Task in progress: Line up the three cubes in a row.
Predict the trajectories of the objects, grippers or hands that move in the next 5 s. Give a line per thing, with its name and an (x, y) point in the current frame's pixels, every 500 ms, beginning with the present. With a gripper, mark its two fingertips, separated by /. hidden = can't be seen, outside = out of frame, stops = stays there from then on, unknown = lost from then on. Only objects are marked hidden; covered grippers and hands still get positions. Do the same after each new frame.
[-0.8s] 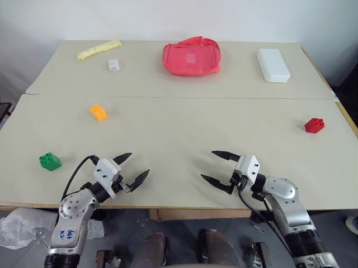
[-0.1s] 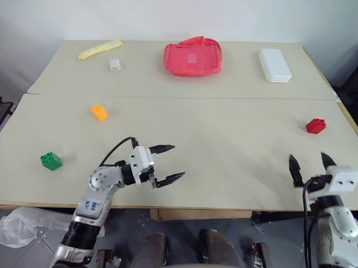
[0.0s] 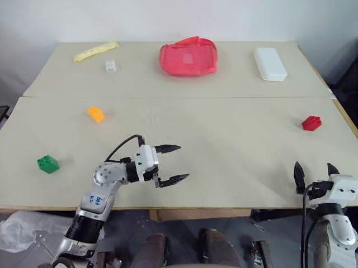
red toy brick: (313, 125) (313, 125) (312, 122) (276, 123) (229, 142) (207, 154) stops
green toy brick: (49, 163) (49, 163) (49, 163) (49, 163) (49, 163) (49, 163) (49, 163) (49, 163) (50, 162) (56, 155) (103, 151)
left gripper: (181, 147)/(190, 174) (181, 148)/(190, 174) (179, 150)/(190, 175) (166, 148)/(177, 172) (152, 151)/(164, 174) (135, 151)/(150, 172) (77, 172)/(101, 178) (30, 184)/(59, 177) (32, 168)/(60, 159) (46, 156)/(66, 149) (96, 149)/(106, 152)
right gripper: (328, 163)/(296, 161) (327, 130)/(306, 131) (318, 120)/(304, 123) (283, 121)/(273, 127) (234, 137)/(229, 147) (210, 144)/(208, 162) (204, 139)/(200, 166) (199, 140)/(194, 170) (198, 143)/(191, 173) (199, 146)/(192, 177) (212, 145)/(203, 174)

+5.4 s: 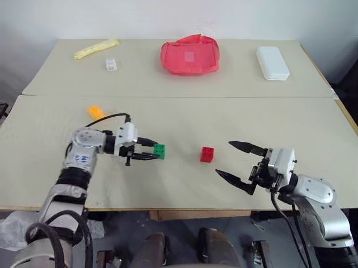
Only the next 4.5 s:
green toy brick: (159, 151) (169, 152) (167, 149) stops
orange toy brick: (97, 113) (97, 113) (97, 113) (97, 113) (97, 113) (99, 112) hidden (114, 110) (129, 134) (138, 149)
left gripper: (158, 143)/(161, 156) (169, 142)/(170, 157) (105, 147)/(122, 160) (75, 139)/(99, 143) (58, 126)/(85, 119) (83, 117)/(106, 113) (99, 114)/(111, 110) (105, 111)/(116, 114) (124, 131)/(130, 140) (134, 144)/(138, 156)
right gripper: (228, 142)/(215, 169) (231, 147)/(216, 174) (213, 148)/(201, 177) (205, 147)/(196, 176) (202, 145)/(192, 174) (199, 147)/(190, 176) (198, 149)/(190, 177) (202, 153)/(193, 181) (213, 156)/(204, 184) (221, 158)/(212, 186)

